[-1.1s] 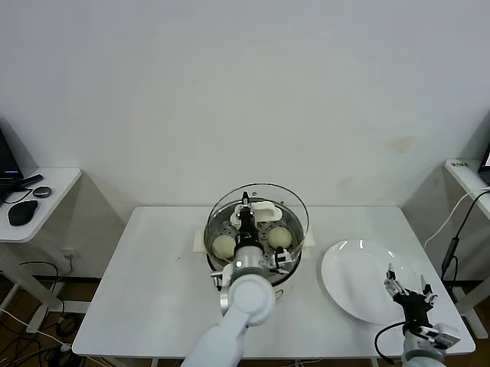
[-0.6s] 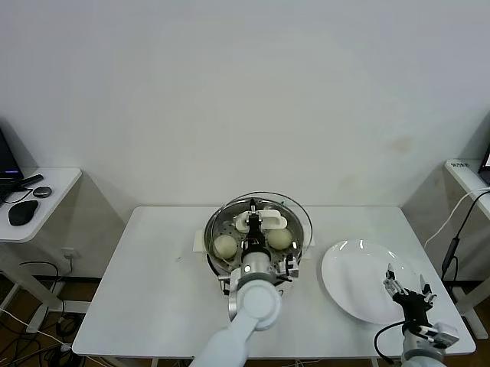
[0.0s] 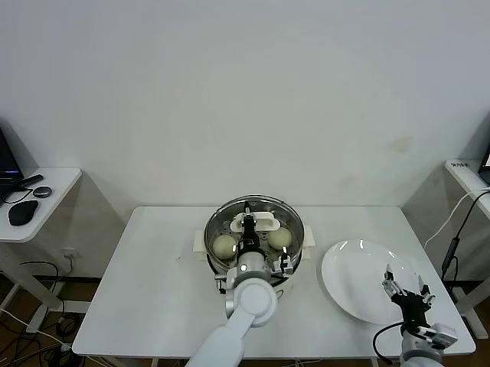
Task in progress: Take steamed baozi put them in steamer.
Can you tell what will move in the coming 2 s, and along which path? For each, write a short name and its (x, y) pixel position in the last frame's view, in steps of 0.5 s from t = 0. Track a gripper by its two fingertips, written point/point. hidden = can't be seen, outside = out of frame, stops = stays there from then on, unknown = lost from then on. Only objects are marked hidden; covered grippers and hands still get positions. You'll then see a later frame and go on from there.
robot's left gripper: (249, 203)/(249, 205) (247, 204)/(248, 207) (246, 206)/(247, 209) (249, 205)/(251, 221) (234, 210)/(243, 233)

